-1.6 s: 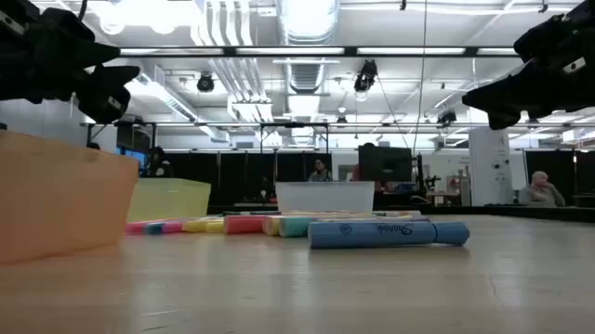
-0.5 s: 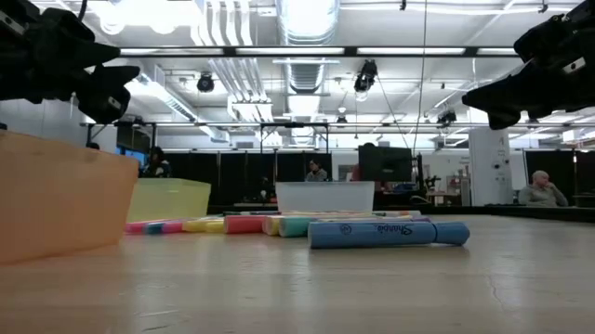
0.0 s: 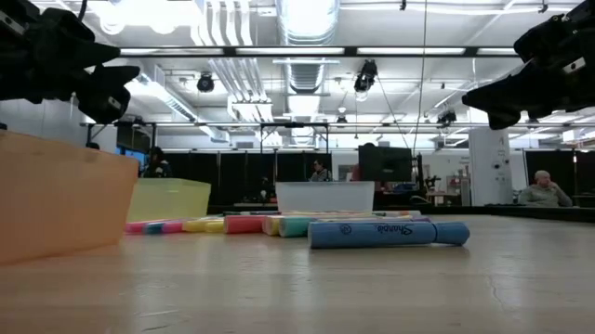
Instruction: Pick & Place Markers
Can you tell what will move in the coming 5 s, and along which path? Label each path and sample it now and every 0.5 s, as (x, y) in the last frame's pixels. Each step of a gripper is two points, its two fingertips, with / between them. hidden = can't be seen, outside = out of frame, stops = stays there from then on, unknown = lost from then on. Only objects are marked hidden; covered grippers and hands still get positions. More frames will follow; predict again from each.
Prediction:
orange highlighter: (379, 216) (379, 216) (379, 216) (379, 216) (379, 216) (379, 216) (379, 216) (379, 216) (379, 216) (361, 186) (343, 156)
robot's left gripper: (134, 87)/(118, 71) (135, 87)/(119, 71) (135, 87)/(119, 71) (144, 84)/(132, 69) (155, 68)/(150, 47) (153, 54)/(147, 34) (149, 36)/(142, 16) stops
robot's right gripper: (464, 99)/(461, 102) (463, 90)/(459, 94) (460, 39)/(457, 47) (457, 4)/(454, 13) (405, 32)/(405, 41) (390, 109)/(389, 120) (389, 188)/(387, 188) (401, 207)/(396, 208) (408, 225)/(404, 225) (394, 213)/(393, 213) (386, 168)/(384, 170)

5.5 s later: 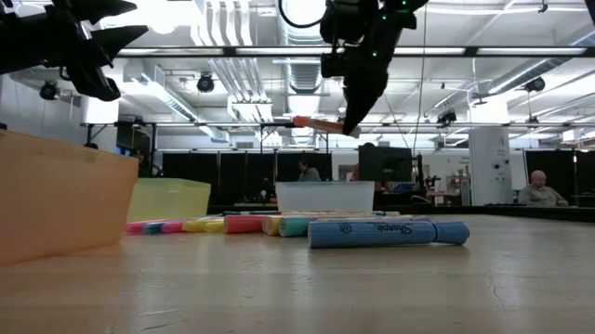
orange highlighter: (325, 126) (323, 150) (314, 181) hidden hidden hidden hidden hidden hidden hidden hidden
blue Sharpie highlighter: (389, 234) (389, 234) (389, 234) (389, 234) (389, 234) (389, 234) (389, 234) (391, 234) (397, 233) (403, 233) (407, 233)
robot's left gripper: (151, 40)/(144, 21) (151, 41)/(145, 21) (151, 41)/(145, 21) (151, 40)/(145, 21) (146, 22)/(138, 2) (149, 23)/(141, 3) (149, 23)/(141, 2) (150, 25)/(142, 5) (144, 14)/outside stops
robot's right gripper: (344, 135)/(344, 136) (339, 163)/(340, 163) (333, 190)/(333, 189) (322, 185)/(324, 184) (303, 152)/(306, 155) (294, 120)/(294, 127) (306, 98)/(302, 111) (371, 150)/(359, 161) (409, 203)/(395, 209) (422, 239)/(410, 239) (404, 230)/(402, 231)

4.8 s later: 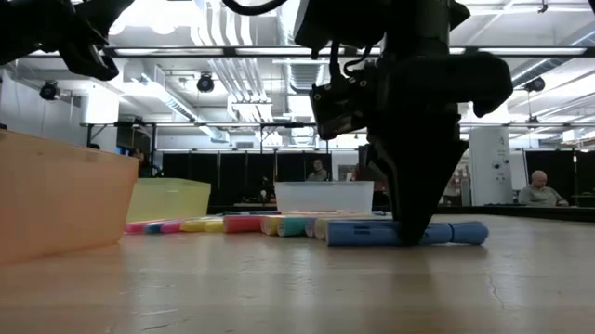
blue Sharpie highlighter: (407, 233) hidden hidden hidden hidden hidden hidden hidden hidden (38, 45) (33, 128)
robot's left gripper: (142, 10)/outside (142, 11)/outside (141, 5)/outside outside outside outside outside outside outside (29, 76)/(38, 62) (11, 172)/(30, 159)
robot's right gripper: (418, 247)/(414, 247) (318, 125)/(318, 131) outside outside outside outside outside outside (278, 13)/(293, 35) (331, 48)/(335, 55) (339, 50)/(338, 54)

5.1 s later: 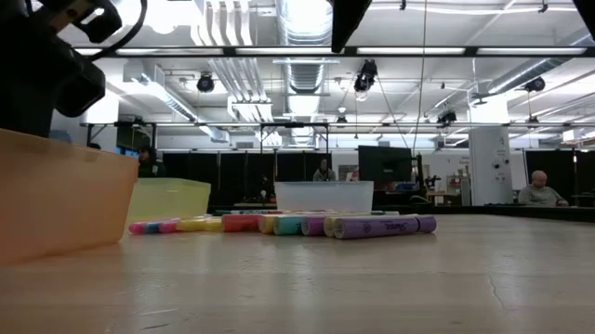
purple Sharpie highlighter: (385, 226) (385, 226) (385, 226) (385, 226) (385, 226) (385, 226) (359, 193) (334, 160) hidden hidden hidden
robot's left gripper: (12, 171)/(38, 153) (90, 90)/(118, 59) (164, 15)/outside outside (165, 9)/outside (166, 11)/outside (166, 11)/outside (170, 6)/outside outside outside outside
robot's right gripper: (339, 50)/(338, 54) (343, 50)/(341, 55) (360, 86)/(358, 89) (416, 130)/(398, 137) (437, 196)/(416, 196) (424, 213)/(408, 211) (437, 239)/(424, 236) (393, 193)/(388, 194) (274, 47)/(275, 53) outside outside

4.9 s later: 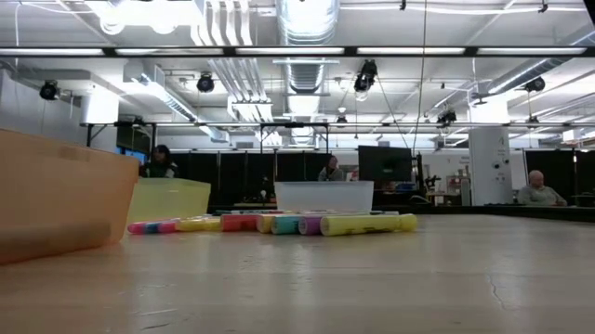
robot's left gripper: outside outside outside outside (58, 16)/(62, 2) (9, 142)/(25, 129) (8, 167)/(36, 149) (77, 79)/(100, 51) outside outside outside
robot's right gripper: outside outside outside outside (295, 19)/(297, 28) (306, 31)/(305, 37) (305, 37)/(304, 42) (310, 59)/(309, 64) (354, 133)/(353, 134) (378, 170)/(373, 172) (406, 190)/(387, 194)

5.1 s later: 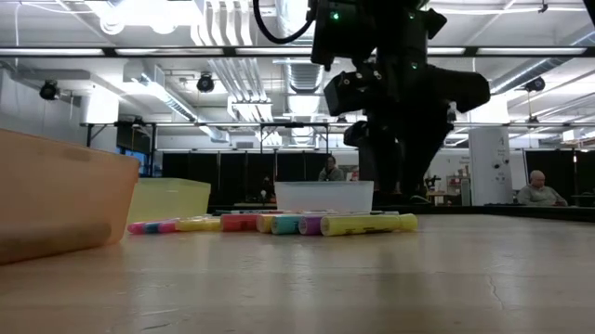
yellow highlighter: (368, 225) (368, 225) (378, 225) (348, 193) (291, 120) hidden hidden hidden hidden hidden hidden
violet highlighter: (342, 224) (342, 224) (344, 224) (339, 223) (345, 223) (356, 224) (346, 224) stops
robot's right gripper: (408, 194)/(389, 197) (402, 205)/(384, 206) (417, 227)/(401, 226) (395, 219)/(391, 220) (316, 133)/(315, 138) outside outside outside outside outside outside

